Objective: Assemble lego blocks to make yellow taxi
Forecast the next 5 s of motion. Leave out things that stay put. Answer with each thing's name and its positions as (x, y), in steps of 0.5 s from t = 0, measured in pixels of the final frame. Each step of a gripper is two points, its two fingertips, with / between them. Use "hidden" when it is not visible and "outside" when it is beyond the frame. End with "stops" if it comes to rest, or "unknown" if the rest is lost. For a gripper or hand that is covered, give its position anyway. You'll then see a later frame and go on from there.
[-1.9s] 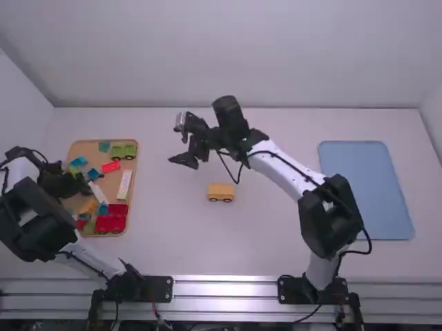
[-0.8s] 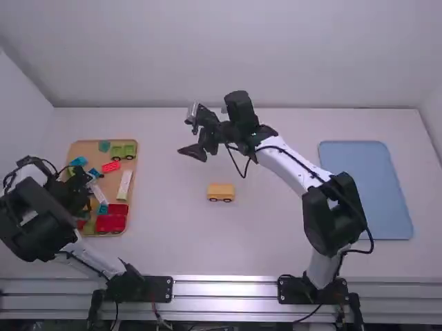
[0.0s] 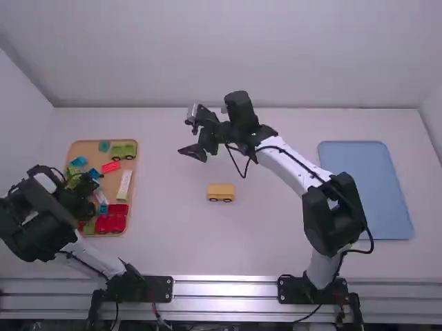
orange lego brick: (88, 208) (88, 208) hidden (73, 163) (97, 159) (138, 151) (179, 143) (183, 139) (191, 136) hidden hidden
robot's left gripper: (84, 208)/(95, 215) (85, 210)/(93, 216) (85, 208)/(89, 210) (71, 186)/(77, 186) (88, 152)/(91, 151) (122, 145)/(127, 145) (176, 146)/(181, 149) (184, 140)/(189, 143) (197, 142)/(202, 145) (196, 140)/(201, 143) (187, 139)/(210, 152)
robot's right gripper: (180, 150)/(186, 123) (183, 150)/(189, 122) (185, 148)/(191, 121) (184, 148)/(191, 121) (184, 148)/(191, 121) (184, 147)/(192, 121) (190, 136)/(200, 116) (193, 141)/(201, 122) (187, 142)/(196, 128) (189, 139)/(195, 130) (192, 131)/(197, 126)

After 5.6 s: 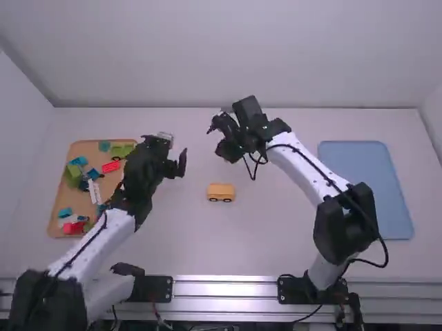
robot's left gripper: (155, 142)/(185, 150) (90, 171)/(129, 164) (86, 179)/(125, 170) (91, 177)/(128, 169) (114, 152)/(150, 152) (136, 135)/(168, 142) (170, 162)/(188, 187) (188, 172)/(190, 202) (183, 183)/(182, 208) (184, 181)/(185, 203) (186, 189)/(187, 198)
robot's right gripper: (217, 152)/(223, 146) (186, 176)/(189, 168) (179, 194)/(179, 186) (179, 197)/(182, 173) (191, 150)/(200, 124) (191, 163)/(204, 143) (215, 163)/(231, 138) (239, 194)/(246, 167) (237, 199)/(239, 170) (232, 202)/(236, 174) (234, 201)/(239, 174)

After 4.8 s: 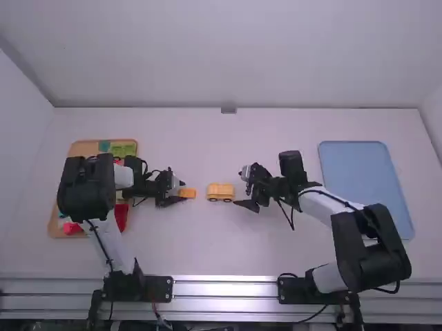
orange lego brick: (187, 194) (188, 195) (200, 192) (211, 188) (216, 188) (217, 189) (218, 190) (220, 190) (221, 191) (222, 191) (223, 187)
robot's left gripper: (186, 184)/(187, 199) (187, 193)/(187, 200) (191, 186)/(191, 194) (213, 183)/(213, 190) (216, 180)/(216, 188) (215, 187)/(215, 194) (216, 187)/(216, 194) (220, 189)/(220, 196) (221, 189)/(222, 196) (222, 186)/(222, 195) (206, 169)/(209, 194)
robot's right gripper: (234, 202)/(238, 174) (234, 202)/(238, 174) (226, 205)/(228, 179) (222, 203)/(224, 179) (222, 200)/(223, 187) stops

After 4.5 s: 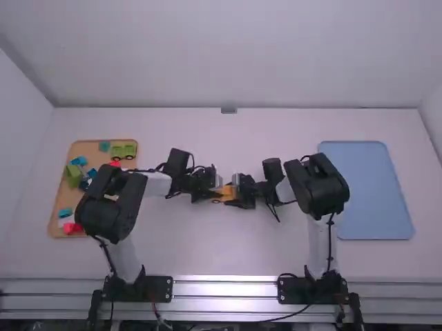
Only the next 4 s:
orange lego brick: (222, 191) (223, 187) (252, 169) (310, 156) hidden hidden hidden hidden (362, 182)
yellow lego car base: (224, 194) (225, 192) (252, 174) (310, 162) hidden hidden hidden hidden (357, 185)
robot's left gripper: (222, 186)/(222, 195) (206, 169)/(209, 194) (177, 165)/(190, 179) (179, 166)/(198, 177) (180, 166)/(200, 175) (163, 151)/(189, 157) (144, 137)/(175, 146) (127, 152)/(152, 154) (135, 180)/(147, 181)
robot's right gripper: (225, 201)/(225, 187) (223, 202)/(223, 188) (246, 179)/(252, 168) (321, 170)/(335, 164) (348, 174)/(375, 177) (341, 170)/(373, 173) (297, 152)/(330, 142) (310, 155)/(335, 153) (311, 182)/(323, 183)

